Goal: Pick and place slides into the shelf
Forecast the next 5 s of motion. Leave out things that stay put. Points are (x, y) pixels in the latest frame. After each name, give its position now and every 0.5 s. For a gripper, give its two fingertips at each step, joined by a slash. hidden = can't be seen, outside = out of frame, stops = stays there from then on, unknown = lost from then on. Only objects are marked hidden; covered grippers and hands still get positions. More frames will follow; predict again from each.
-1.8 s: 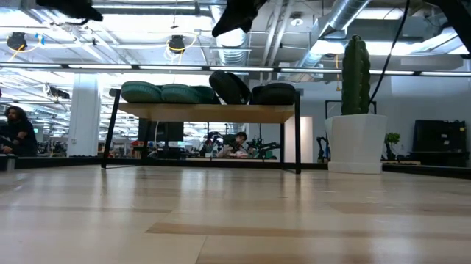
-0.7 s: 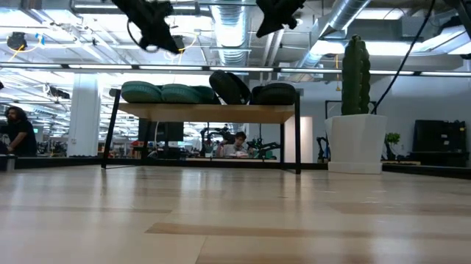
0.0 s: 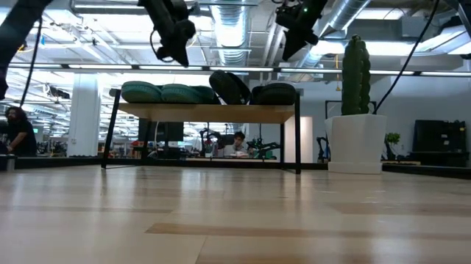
wooden shelf with black frame: (205, 120) (205, 120) (205, 120) (205, 120) (202, 119) (198, 118) (194, 117) stops
teal slide: (144, 92) (144, 92) (144, 92) (144, 92) (141, 91) (136, 89) (132, 87) stops
teal slide: (189, 94) (189, 94) (189, 94) (189, 94) (187, 93) (184, 91) (181, 90) stops
robot's left gripper: (188, 66)/(188, 66) (203, 85)/(203, 85) (205, 93)/(205, 93) (198, 97)/(198, 97) (201, 104)/(201, 104) (191, 109)/(191, 109) (184, 97)/(184, 97) (179, 99)/(179, 99) (192, 66)/(192, 66) (203, 60)/(203, 60) (202, 78)/(202, 78)
robot's right gripper: (283, 60)/(283, 60) (280, 58)/(280, 58) (277, 55)/(277, 55) (274, 53)/(274, 53) (274, 51)/(274, 51) (274, 51)/(274, 51) (274, 51)/(274, 51) (276, 52)/(276, 52) (282, 57)/(282, 57) (280, 56)/(280, 56) (277, 53)/(277, 53)

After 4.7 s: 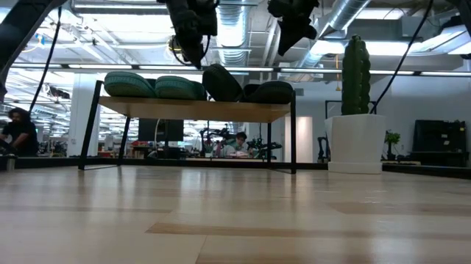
wooden shelf with black frame: (192, 117) (197, 117) (204, 117) (204, 117) (204, 117) (204, 117) (204, 117) (205, 117) (211, 117) (223, 119) (227, 120)
teal slide: (131, 85) (136, 85) (143, 84) (143, 84) (143, 84) (143, 84) (143, 84) (143, 84) (151, 86) (164, 89) (167, 91)
teal slide: (180, 88) (185, 88) (191, 88) (191, 88) (191, 88) (191, 88) (190, 88) (190, 88) (197, 89) (207, 91) (210, 92)
black slide: (222, 84) (227, 83) (234, 82) (234, 83) (234, 83) (236, 78) (239, 71) (241, 72) (245, 82) (251, 88) (253, 89)
black slide: (267, 93) (273, 93) (280, 92) (280, 92) (280, 92) (279, 92) (277, 92) (277, 92) (284, 94) (294, 95) (297, 96)
robot's left gripper: (201, 67)/(201, 67) (209, 79)/(209, 79) (214, 80)/(214, 80) (202, 54)/(202, 54) (178, 14)/(178, 14) (168, 2)/(168, 2) (168, 2)/(168, 2) (168, 0)/(168, 0) stops
robot's right gripper: (279, 55)/(279, 55) (277, 53)/(277, 53) (275, 51)/(275, 51) (262, 59)/(265, 61) (243, 68)/(249, 71) (245, 93)/(250, 88) (240, 71)/(240, 71) (254, 74)/(254, 74) (255, 93)/(255, 93) (267, 92)/(267, 92) (265, 93)/(266, 90)

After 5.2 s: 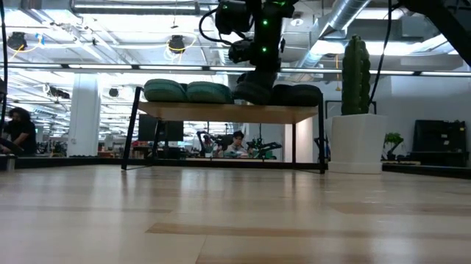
wooden shelf with black frame: (226, 120) (226, 120) (223, 119) (220, 118) (221, 118) (224, 118) (216, 117) (215, 116) (221, 116) stops
teal slide: (166, 91) (166, 91) (161, 90) (156, 88) (156, 88) (160, 88) (151, 85) (150, 83) (157, 84) stops
teal slide: (209, 92) (209, 92) (205, 91) (200, 91) (200, 90) (204, 89) (196, 88) (196, 87) (202, 87) stops
black slide: (252, 89) (252, 89) (248, 89) (244, 88) (244, 88) (247, 87) (241, 86) (242, 85) (247, 85) stops
robot's left gripper: outside outside outside outside outside outside outside outside (177, 11)/(177, 11) (211, 24)/(211, 24) (219, 49)/(219, 49)
robot's right gripper: (263, 93)/(265, 87) (253, 72)/(259, 62) (254, 49)/(256, 43) (258, 80)/(258, 80) (250, 103)/(250, 103) (252, 107)/(252, 107) (252, 109)/(252, 109) (258, 90)/(259, 88) (259, 57)/(261, 55) outside outside

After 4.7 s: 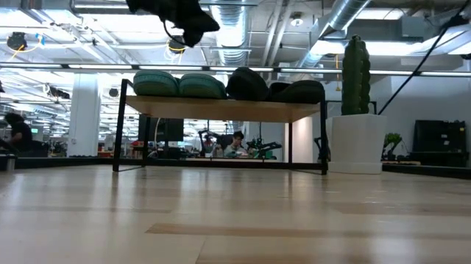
wooden shelf with black frame: (221, 116) (221, 116) (221, 116) (221, 116) (221, 116) (231, 117) stops
teal slide: (157, 84) (157, 84) (157, 84) (157, 84) (157, 84) (168, 84) stops
teal slide: (202, 87) (202, 87) (202, 87) (202, 87) (202, 87) (213, 87) stops
black slide: (247, 85) (247, 85) (247, 85) (247, 85) (247, 85) (258, 84) stops
black slide: (297, 92) (297, 92) (297, 92) (297, 92) (297, 92) (307, 92) stops
robot's left gripper: (220, 28)/(220, 28) (221, 61)/(221, 61) (225, 76)/(225, 76) (224, 79)/(224, 79) (227, 78)/(227, 78) (238, 86)/(238, 86) (234, 85)/(234, 85) (222, 35)/(222, 35) outside (143, 3)/(143, 3) (135, 30)/(135, 30)
robot's right gripper: outside outside outside outside outside outside outside outside outside outside (394, 4)/(393, 5)

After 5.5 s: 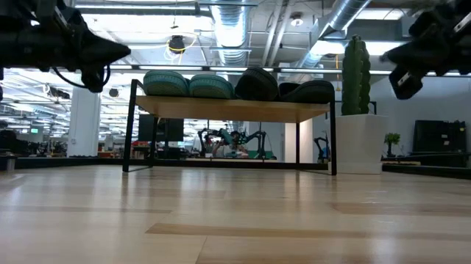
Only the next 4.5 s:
robot's left gripper: (131, 49)/(131, 49) (133, 61)/(133, 61) (130, 66)/(130, 66) (128, 79)/(128, 79) (128, 79)/(128, 79) (123, 74)/(123, 74) stops
robot's right gripper: (384, 53)/(384, 53) (373, 76)/(373, 76) stops

